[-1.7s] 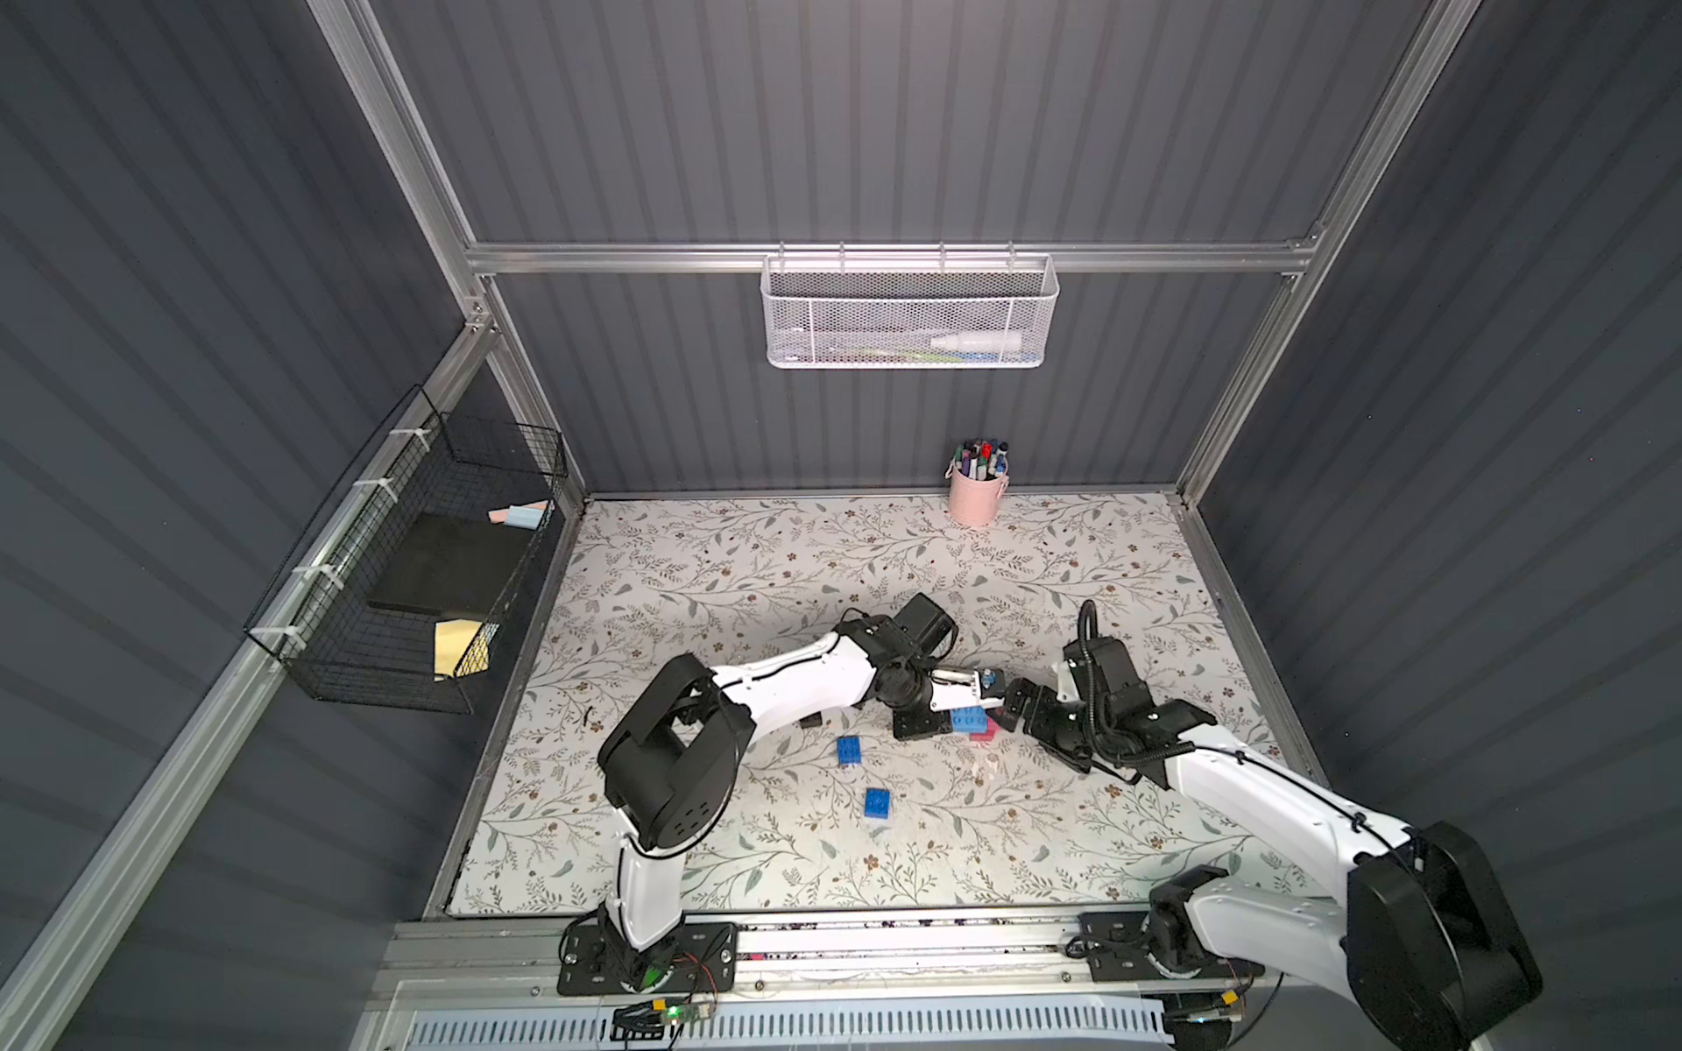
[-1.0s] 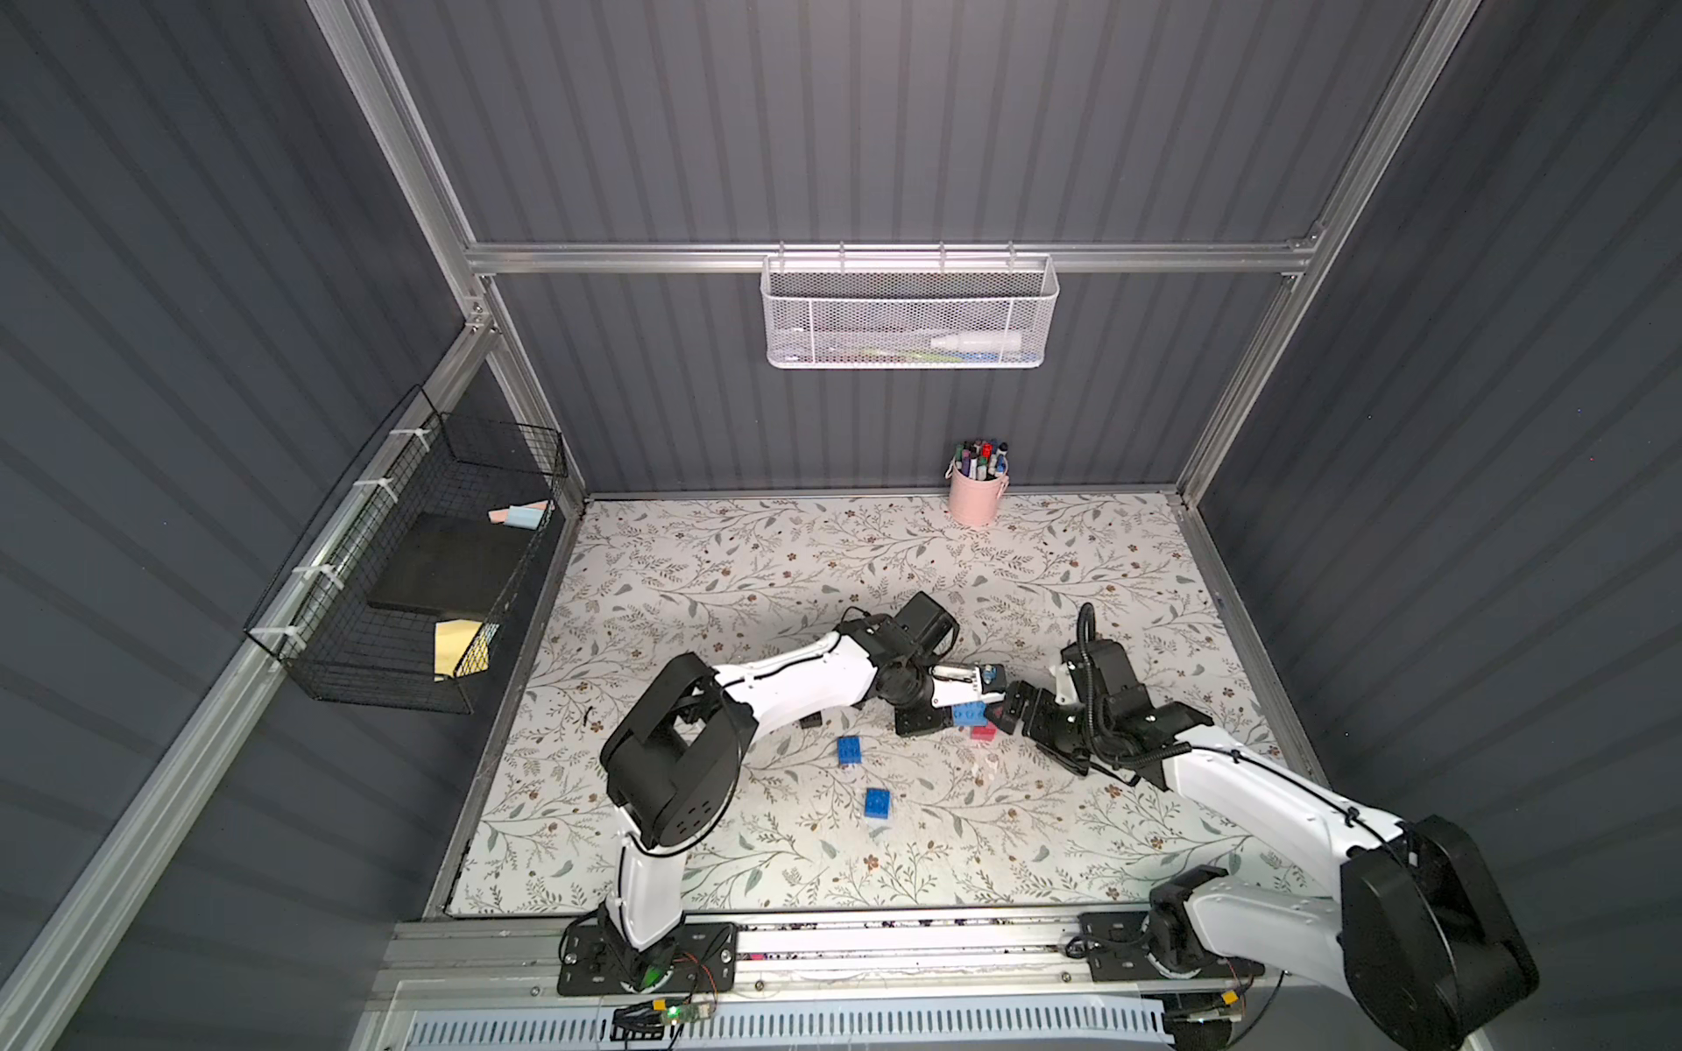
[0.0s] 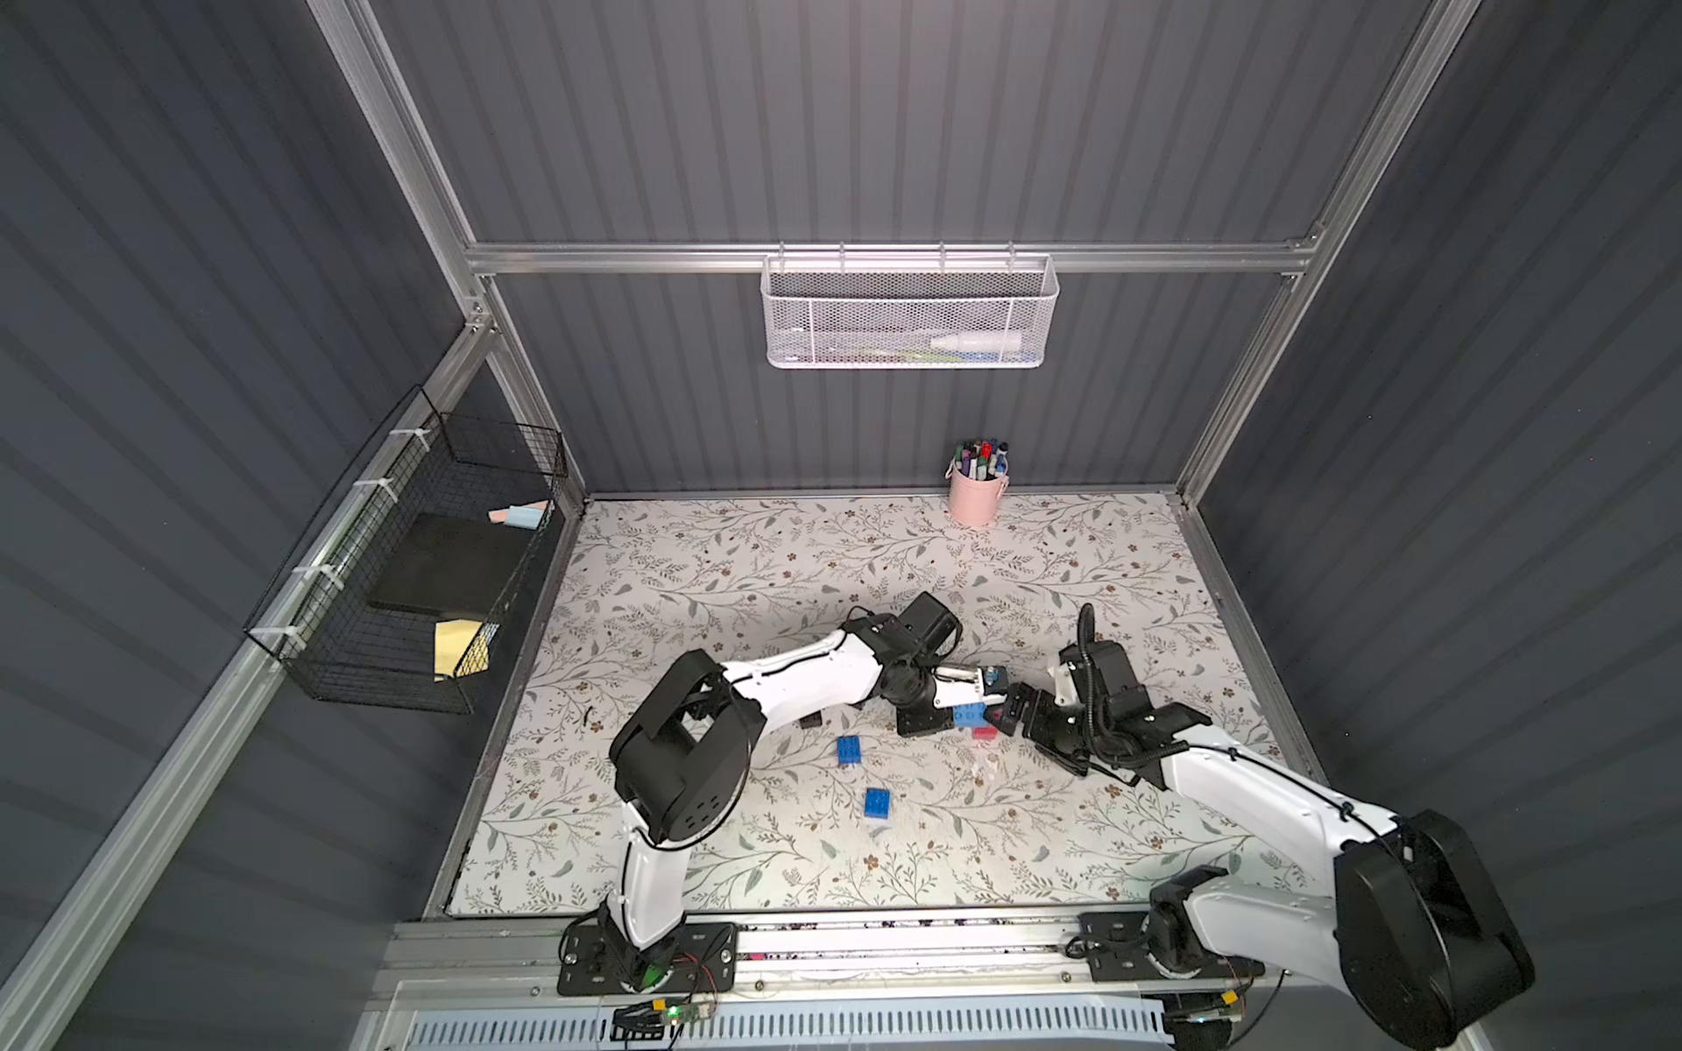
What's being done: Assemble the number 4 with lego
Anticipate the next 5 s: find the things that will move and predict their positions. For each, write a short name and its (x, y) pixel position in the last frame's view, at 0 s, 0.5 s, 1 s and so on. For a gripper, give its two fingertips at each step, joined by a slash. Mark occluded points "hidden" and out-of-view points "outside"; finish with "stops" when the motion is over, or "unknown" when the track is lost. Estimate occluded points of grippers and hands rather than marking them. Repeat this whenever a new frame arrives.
robot's left gripper: (949, 712)/(950, 728) (951, 702)/(952, 718) (951, 706)/(952, 722) (953, 707)/(954, 723) (948, 704)/(948, 720) (946, 704)/(947, 719) (948, 705)/(949, 720) (949, 702)/(951, 728) (952, 692)/(956, 728) (953, 679)/(960, 717) (893, 638)/(914, 675)

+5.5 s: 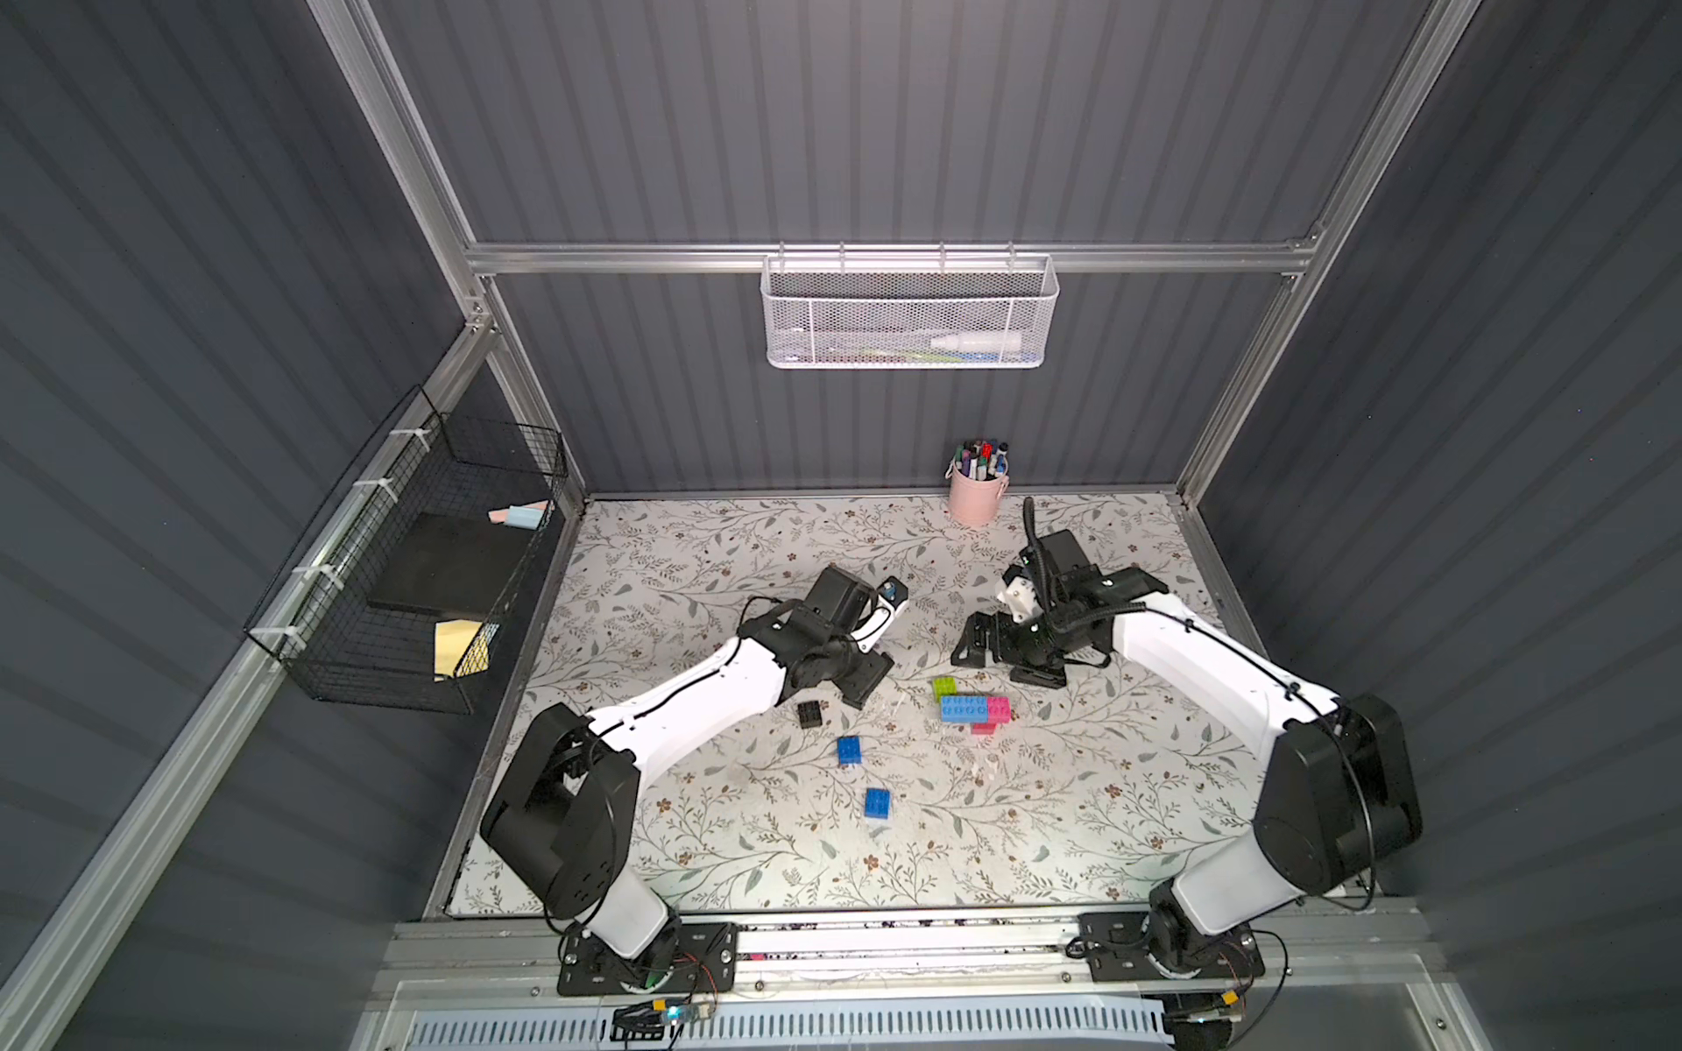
lime green lego brick: (943, 686) (943, 686) (943, 686) (943, 686) (943, 686) (943, 678) (950, 672) (966, 683) (981, 695) stops
robot's left gripper: (853, 641)/(884, 669) (809, 670)/(851, 692) (799, 676)/(848, 695) (800, 675)/(850, 693) (801, 674)/(852, 692) (799, 674)/(850, 692) (798, 674)/(852, 692) (811, 669)/(865, 688) stops
robot's right gripper: (952, 660)/(1008, 676) (927, 659)/(984, 659) (923, 679)/(964, 672) (923, 686)/(958, 680) (924, 692)/(953, 687) (930, 687)/(950, 684) (934, 634)/(955, 632) (970, 661)/(993, 661) (980, 696)/(1003, 697) stops

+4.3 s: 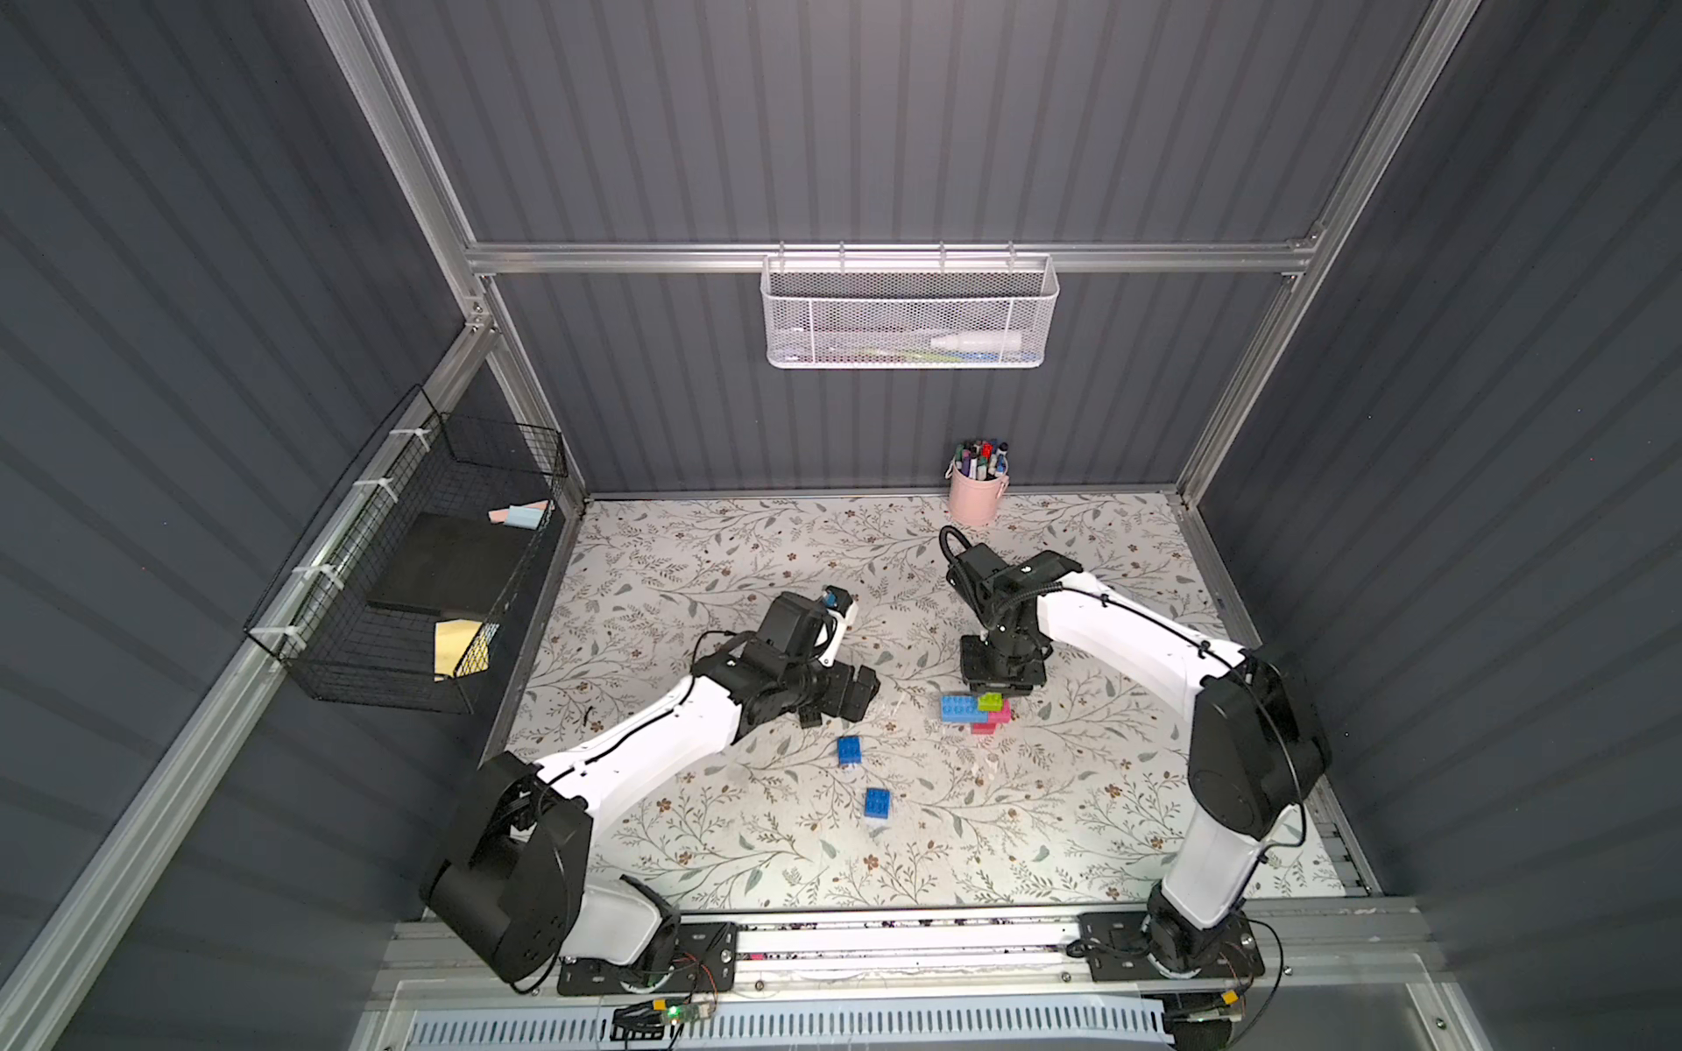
robot's left gripper: (821, 665)/(876, 686) (821, 665)/(876, 686) (821, 665)/(877, 687) (820, 665)/(877, 687) (820, 665)/(877, 688) (820, 664)/(876, 687) (819, 664)/(876, 687) (817, 665)/(874, 689) (773, 677)/(833, 688) (750, 682)/(809, 686) (727, 686)/(785, 683)
robot's right gripper: (975, 693)/(998, 694) (975, 698)/(997, 699) (974, 700)/(996, 701) (973, 700)/(996, 701) (972, 701)/(997, 700) (966, 698)/(997, 698) (965, 699)/(999, 698) (969, 687)/(1010, 688) (928, 719)/(970, 708) (866, 791)/(897, 758) (870, 824)/(891, 781)

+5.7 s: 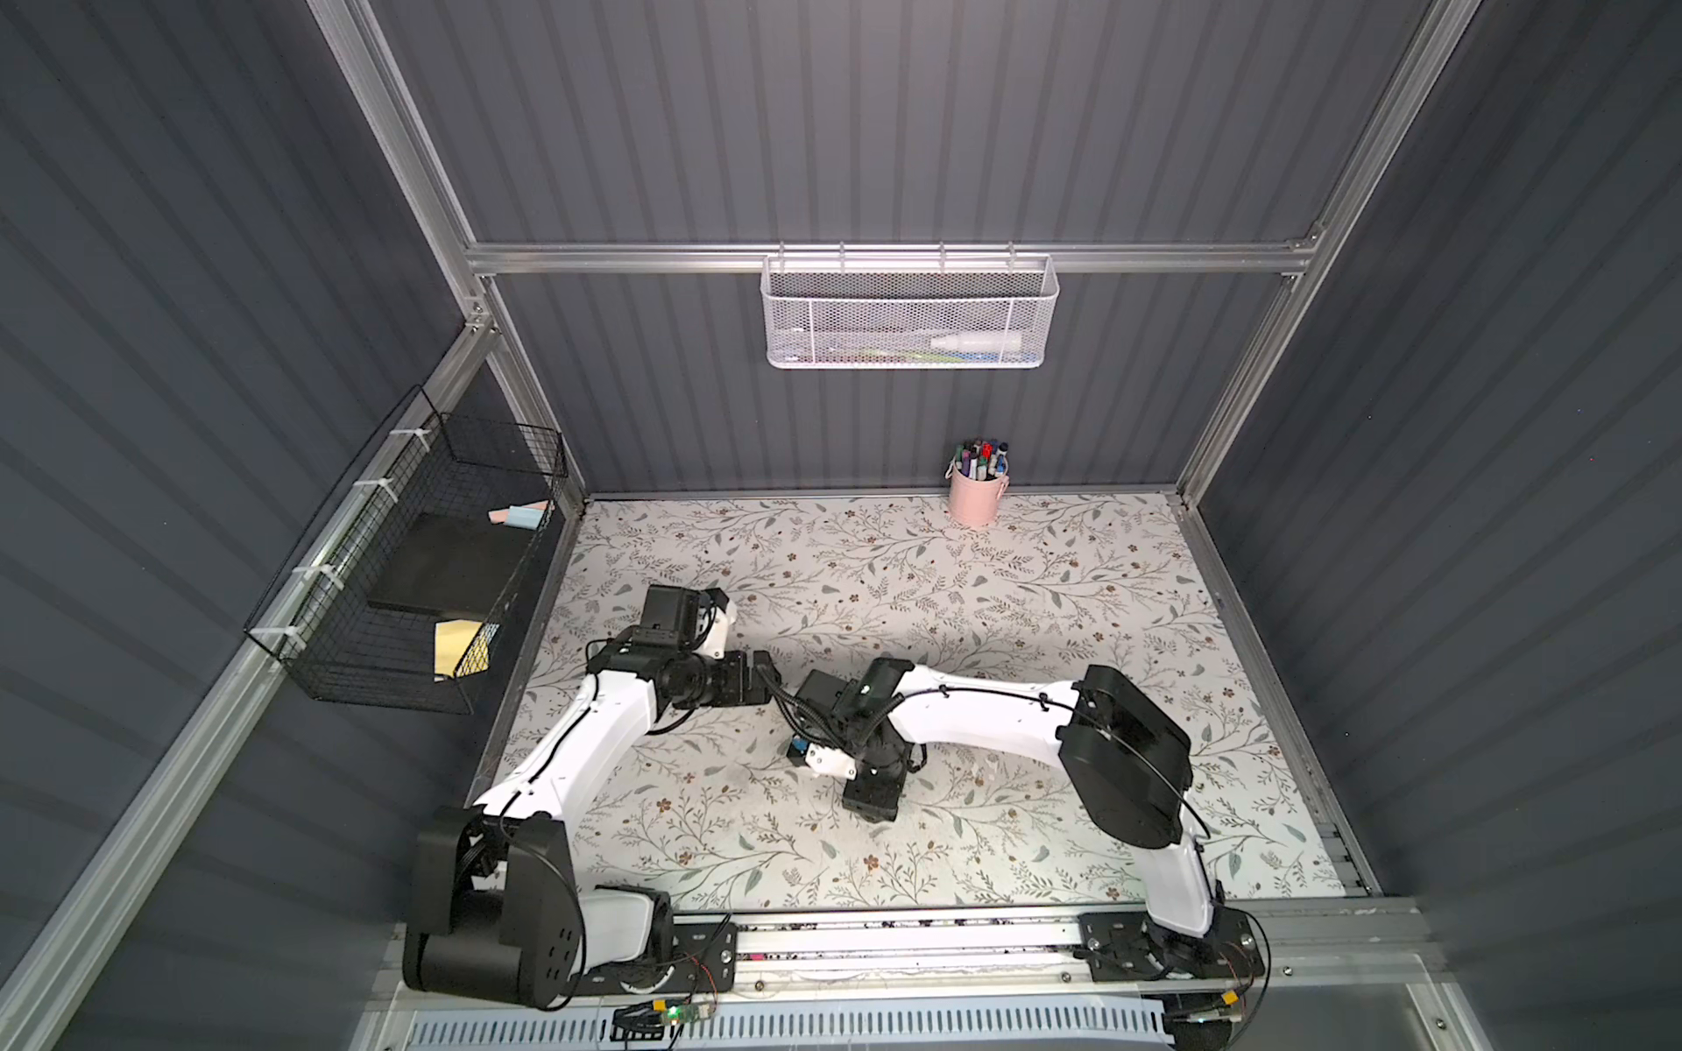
robot's left gripper: (721, 685)/(779, 681) (720, 685)/(778, 680) (725, 682)/(782, 678) (758, 659)/(812, 663) (768, 662)/(822, 668) (752, 672)/(810, 678) stops
robot's right gripper: (870, 822)/(880, 784) (872, 818)/(879, 788) (875, 792)/(884, 770) (918, 710)/(942, 697) (922, 704)/(956, 689) (887, 743)/(928, 719) (886, 748)/(930, 722) (887, 753)/(928, 729) (888, 751)/(919, 735) (894, 744)/(921, 732) (896, 738)/(915, 730)

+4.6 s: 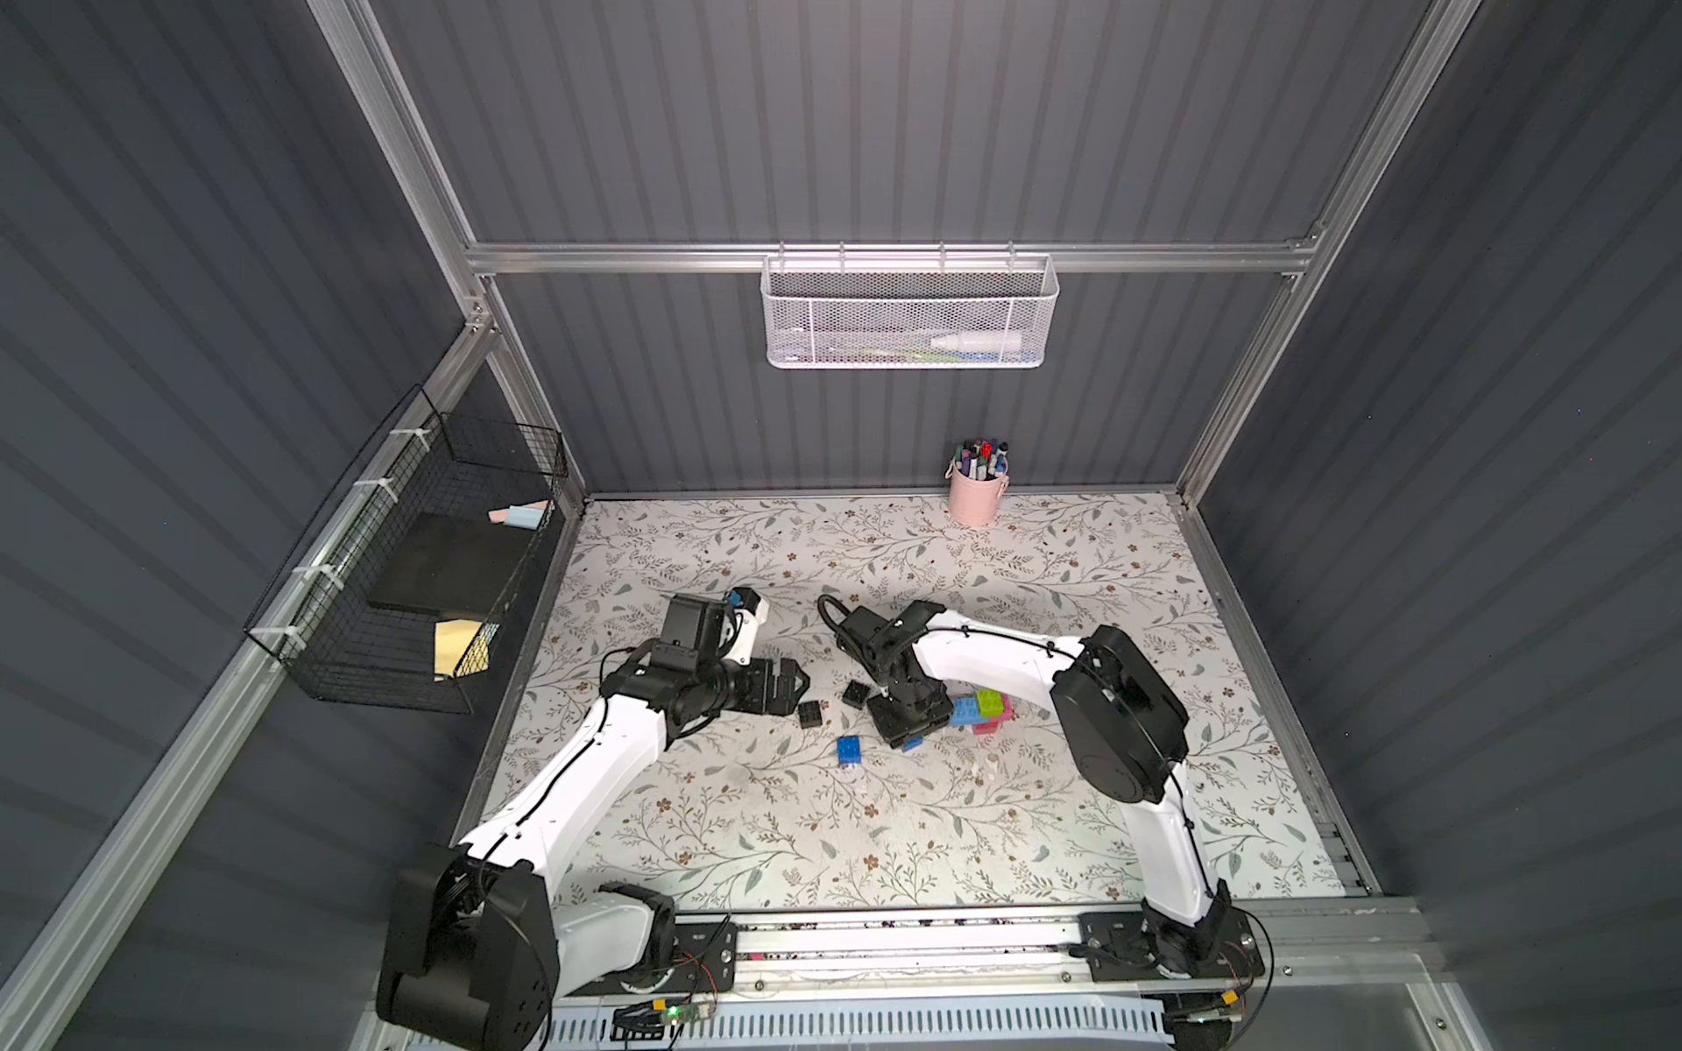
small blue lego brick: (909, 736) (907, 734) (916, 719) (953, 686) (991, 696) stops
robot's right gripper: (895, 745)/(921, 733) (896, 737)/(915, 729) (897, 717)/(916, 709) (944, 682)/(966, 676) (981, 697)/(1003, 692) (981, 692)/(1003, 689) (981, 696)/(1002, 693) (980, 698)/(1002, 695) (980, 697)/(1002, 694) (973, 705)/(1011, 700) (942, 671)/(1009, 661)

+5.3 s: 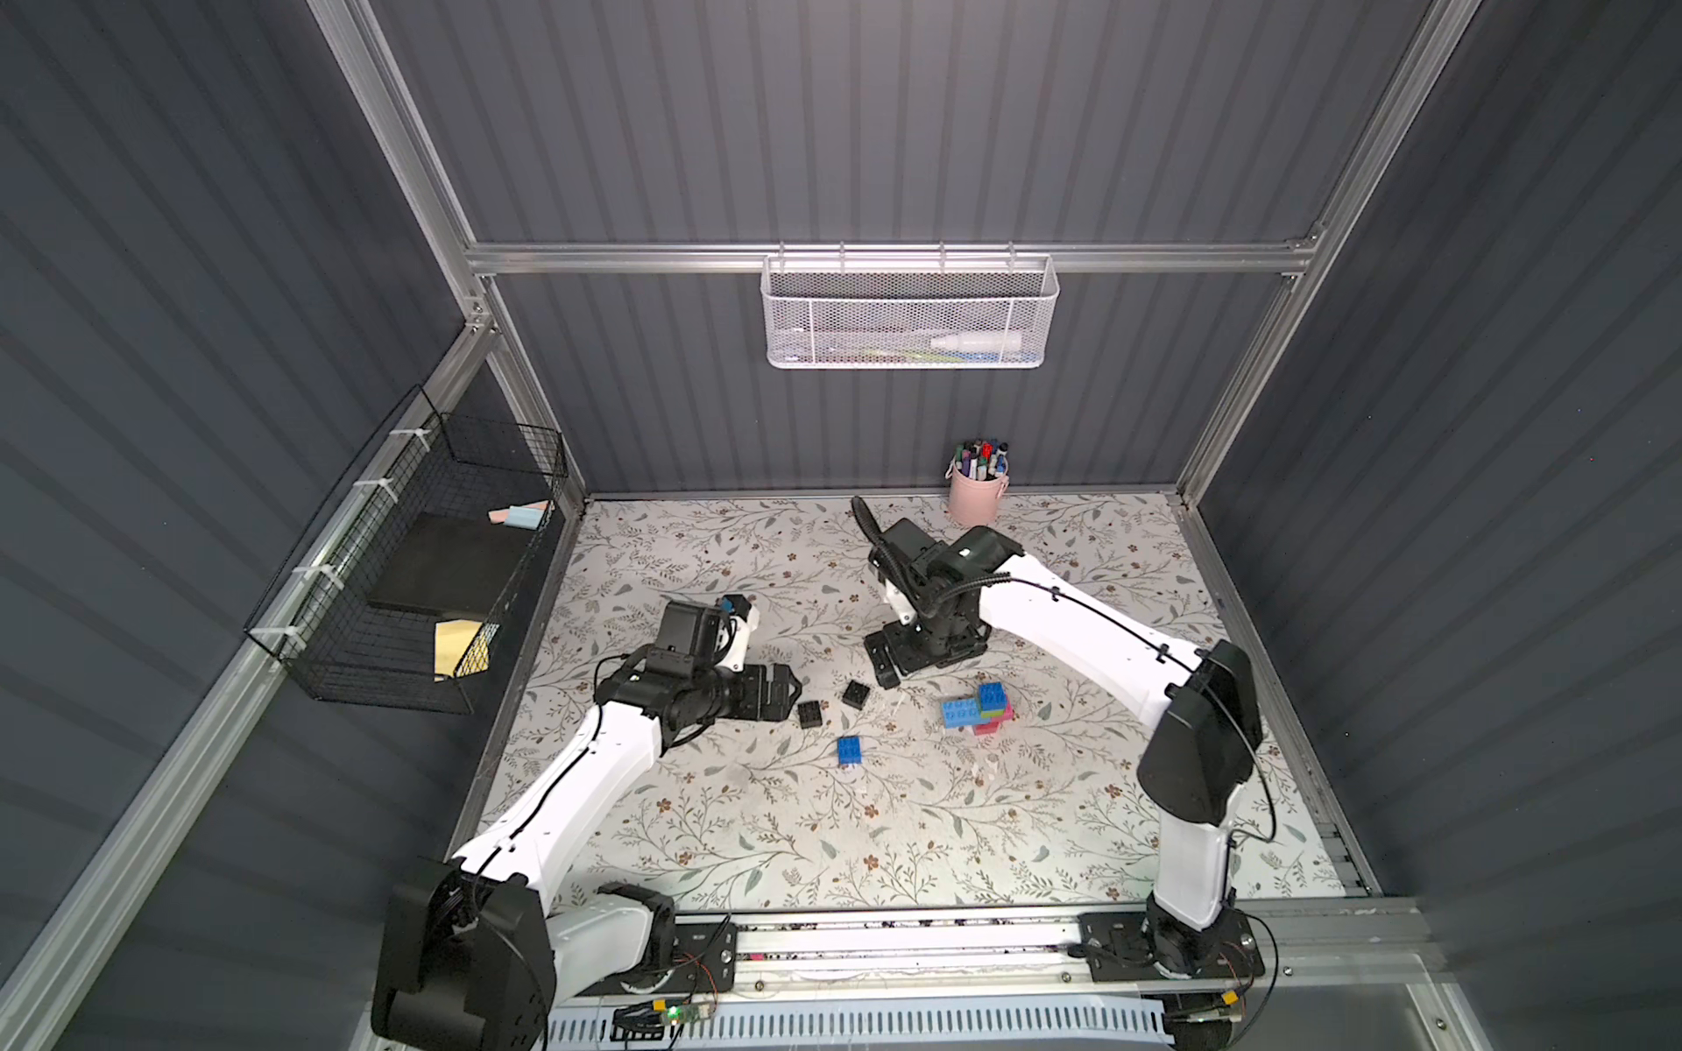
small black lego brick: (857, 694) (857, 694) (857, 694) (857, 694) (857, 694) hidden hidden (991, 681) stops
robot's left gripper: (740, 686)/(799, 689) (737, 687)/(797, 690) (737, 692)/(796, 694) (737, 692)/(796, 694) (737, 692)/(796, 694) (739, 692)/(798, 695) (769, 677)/(823, 681) (782, 667)/(834, 673) stops
robot's right gripper: (880, 681)/(941, 658) (854, 710)/(882, 684) (839, 704)/(862, 679) (844, 704)/(863, 683) (849, 701)/(863, 687) (891, 666)/(910, 656) (962, 662)/(984, 657) (974, 673)/(997, 669) (976, 683)/(999, 679) stops

